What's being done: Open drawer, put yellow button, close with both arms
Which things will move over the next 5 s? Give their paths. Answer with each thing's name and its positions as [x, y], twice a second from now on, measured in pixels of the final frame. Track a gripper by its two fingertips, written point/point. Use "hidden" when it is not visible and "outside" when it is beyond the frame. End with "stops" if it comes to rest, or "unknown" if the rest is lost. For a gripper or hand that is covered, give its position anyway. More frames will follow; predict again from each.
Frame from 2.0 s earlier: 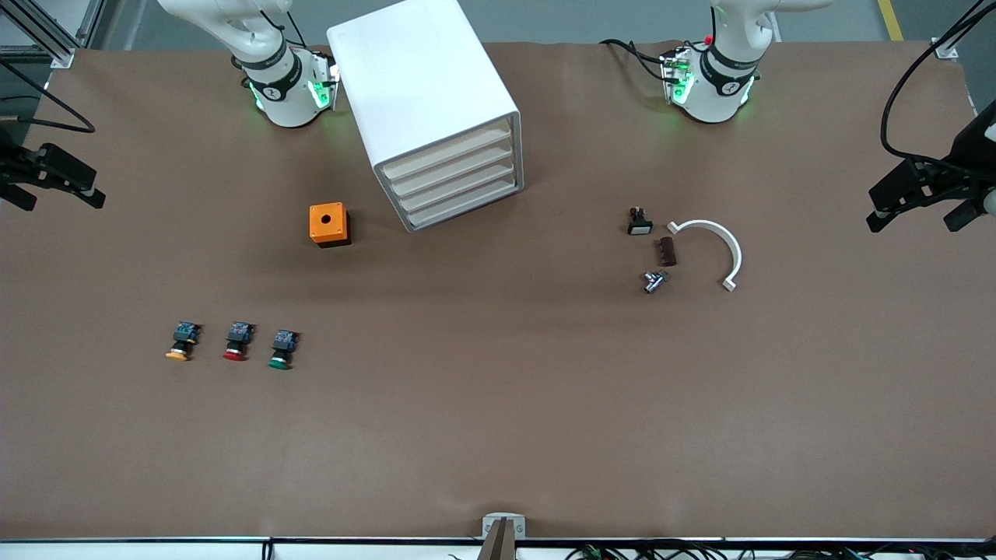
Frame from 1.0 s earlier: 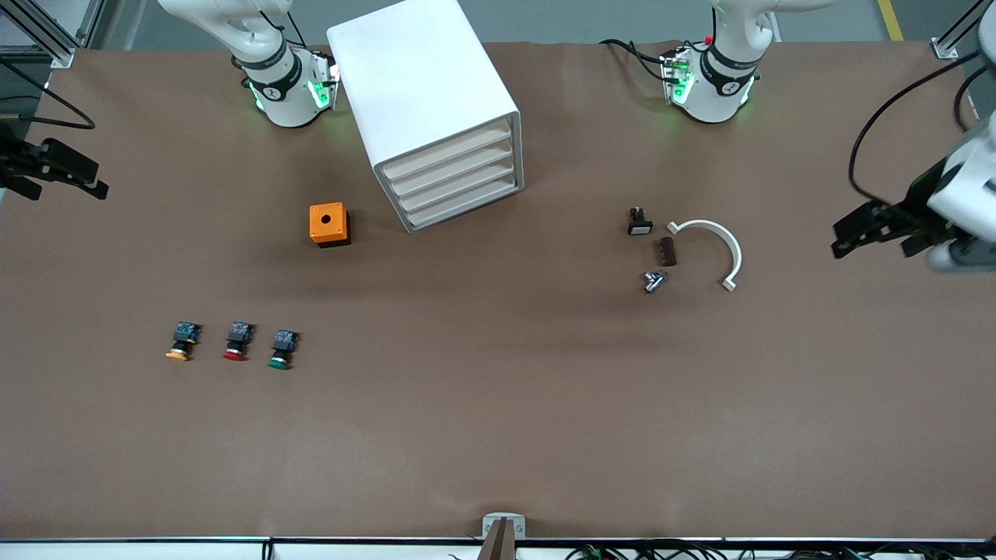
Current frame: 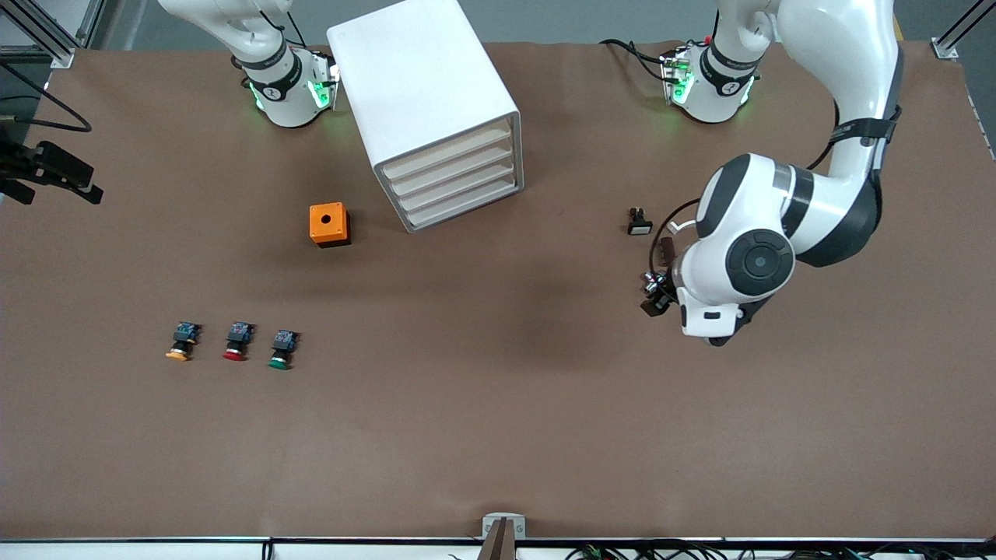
white cabinet drawer: [423, 93] [423, 93] [423, 93] [423, 93] [423, 93] [423, 93] [427, 101] [436, 121] [447, 146] [456, 166] [456, 166]
robot's left gripper: [653, 298]/[687, 264] [587, 256]/[612, 214] [520, 211]/[531, 167] [485, 183]/[490, 146] [479, 159]/[481, 136] [473, 138]/[474, 125] [473, 133]/[474, 128] [478, 144]/[478, 140] [496, 176]/[497, 172] [512, 197]/[512, 190] [516, 228]/[525, 196]
robot's right gripper: [34, 199]/[98, 198] [34, 198]/[97, 199] [34, 199]/[97, 199] [34, 199]/[97, 199] [34, 198]/[97, 199] [31, 198]/[94, 199] [23, 196]/[85, 199] [19, 204]/[83, 207] [21, 234]/[84, 235] [35, 273]/[91, 275] [65, 313]/[115, 317]

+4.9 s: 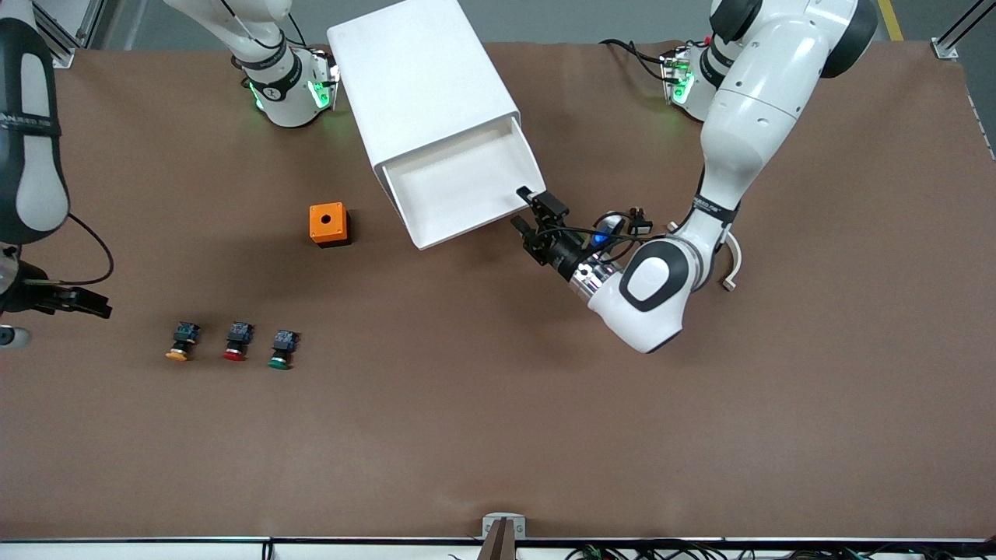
yellow push button: [182, 341] [182, 341] [182, 341] [182, 341] [182, 341] [182, 341] [182, 341] [182, 341] [184, 335] [214, 298] [321, 227]
robot's left gripper: [513, 216]/[518, 190] [566, 281]/[584, 238] [609, 318]/[632, 277] [642, 364]/[666, 326] [638, 363]/[670, 328] [617, 344]/[652, 308] [612, 334]/[644, 293] [606, 319]/[639, 279] [580, 296]/[619, 262] stops
robot's right gripper: [55, 309]/[106, 313] [89, 324]/[135, 328] [98, 333]/[143, 336] [105, 333]/[148, 338] [115, 340]/[157, 345] [140, 340]/[178, 345] [154, 334]/[192, 339] [165, 333]/[198, 338] [176, 335]/[192, 338] [210, 282]/[227, 290] [342, 206]/[357, 219]

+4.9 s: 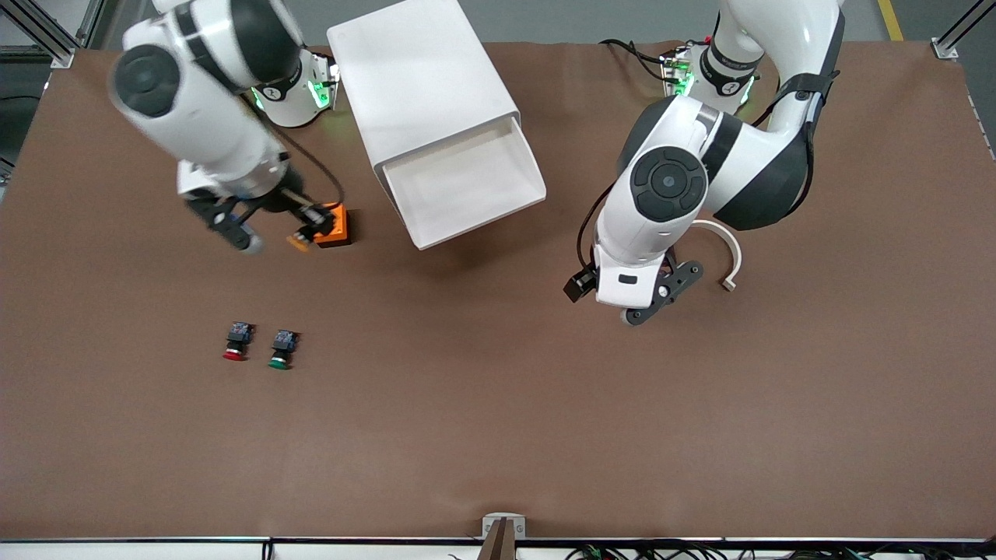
yellow push button: [307, 232] [384, 209] [462, 186] [477, 185] [478, 187] [478, 187] [478, 187] [478, 187] [478, 187] hidden hidden
robot's left gripper: [580, 290]/[621, 259] [580, 290]/[621, 259] [579, 290]/[621, 258] [579, 290]/[621, 258] [581, 290]/[621, 259] [581, 291]/[622, 259] [566, 293]/[607, 264] [511, 289]/[551, 263] [480, 274]/[520, 251] [463, 258]/[504, 237] [447, 240]/[489, 221]
robot's right gripper: [314, 216]/[330, 228] [432, 167]/[445, 181] [474, 169]/[484, 183] [455, 166]/[482, 196] [306, 221]/[352, 246] [157, 265]/[211, 272] [77, 255]/[133, 260] [50, 249]/[112, 254] [58, 242]/[121, 245] [37, 221]/[103, 222] [20, 219]/[88, 218]

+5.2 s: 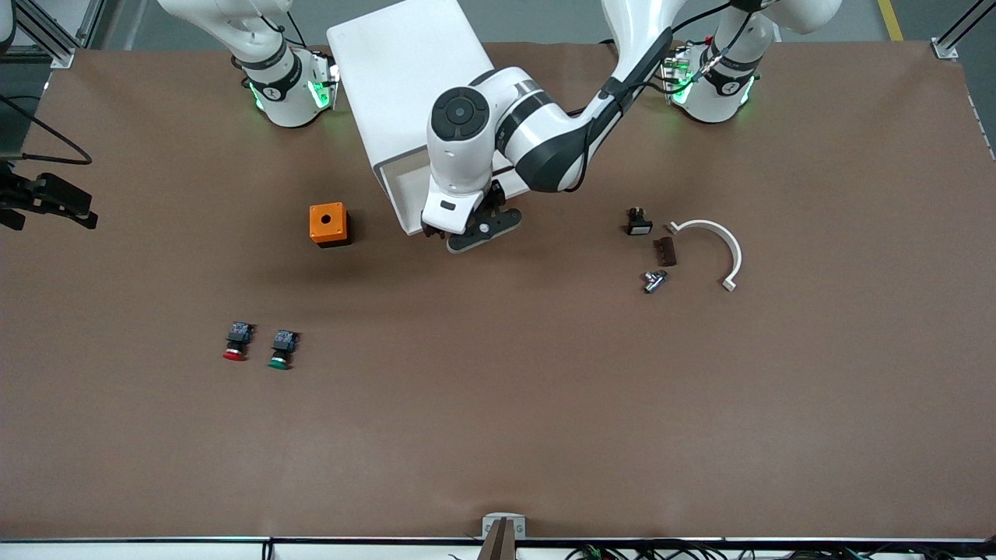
white cabinet drawer: [447, 151] [434, 119] [424, 94] stops
robot's left gripper: [442, 233]/[483, 214] [424, 206]/[466, 190] [412, 182]/[454, 168] [410, 177]/[451, 163] [415, 192]/[456, 175] [446, 224]/[492, 206] [565, 228]/[618, 206] [704, 255]/[761, 236] [775, 260]/[834, 248] [818, 239]/[878, 230] [835, 206]/[896, 200]
robot's right gripper: [25, 224]/[92, 223] [23, 217]/[91, 215] [20, 206]/[85, 205] [26, 203]/[90, 202] [37, 203]/[100, 201] [36, 202]/[99, 202] [39, 200]/[101, 202] [39, 200]/[101, 202] [34, 199]/[97, 202] [47, 211]/[107, 214] [103, 240]/[156, 246]

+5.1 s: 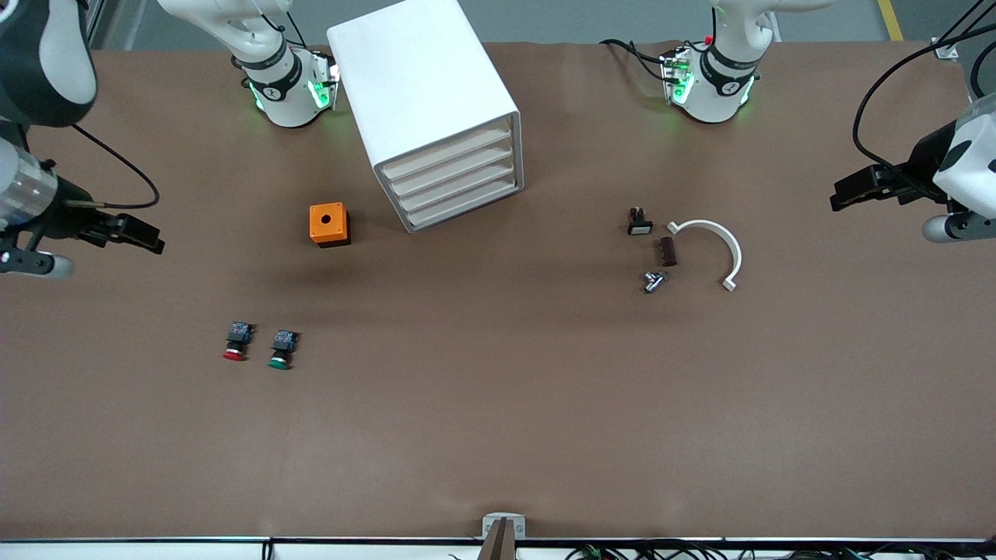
robot's left gripper: [835, 205]/[896, 199] [840, 194]/[900, 188] [837, 196]/[897, 190] [842, 186]/[903, 181] [842, 181]/[904, 175] [853, 183]/[916, 177] [864, 184]/[928, 177] [868, 185]/[933, 179] stops
robot's right gripper: [108, 243]/[160, 249] [147, 272]/[194, 279] [181, 315]/[224, 321] [198, 327]/[238, 334] [203, 327]/[241, 335] [202, 328]/[241, 335] [201, 328]/[241, 336] [199, 327]/[238, 335] [199, 328]/[238, 336] [165, 312]/[208, 319] [94, 270]/[144, 277]

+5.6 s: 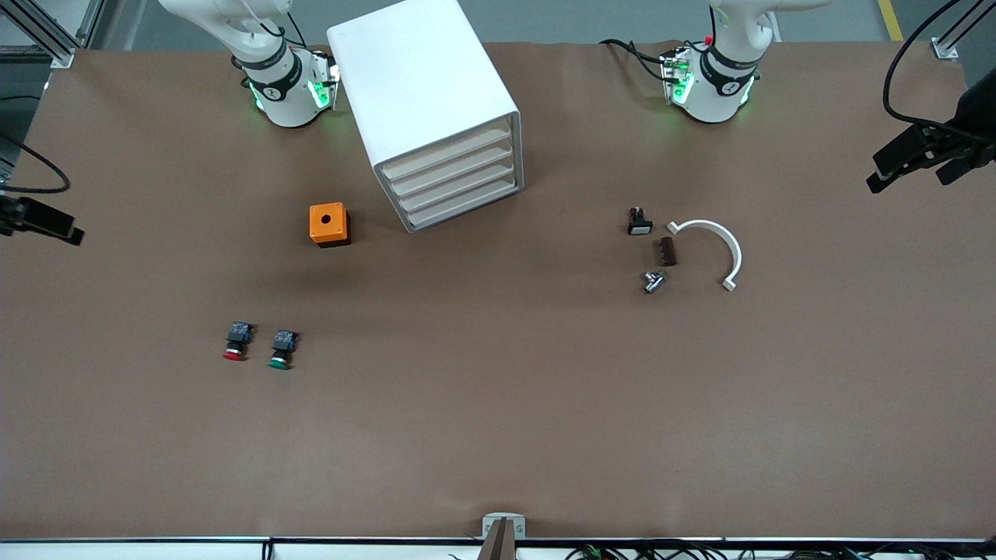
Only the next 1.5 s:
robot's right gripper: [19, 230]/[82, 238] outside/[62, 216] outside/[66, 207] outside/[66, 193]

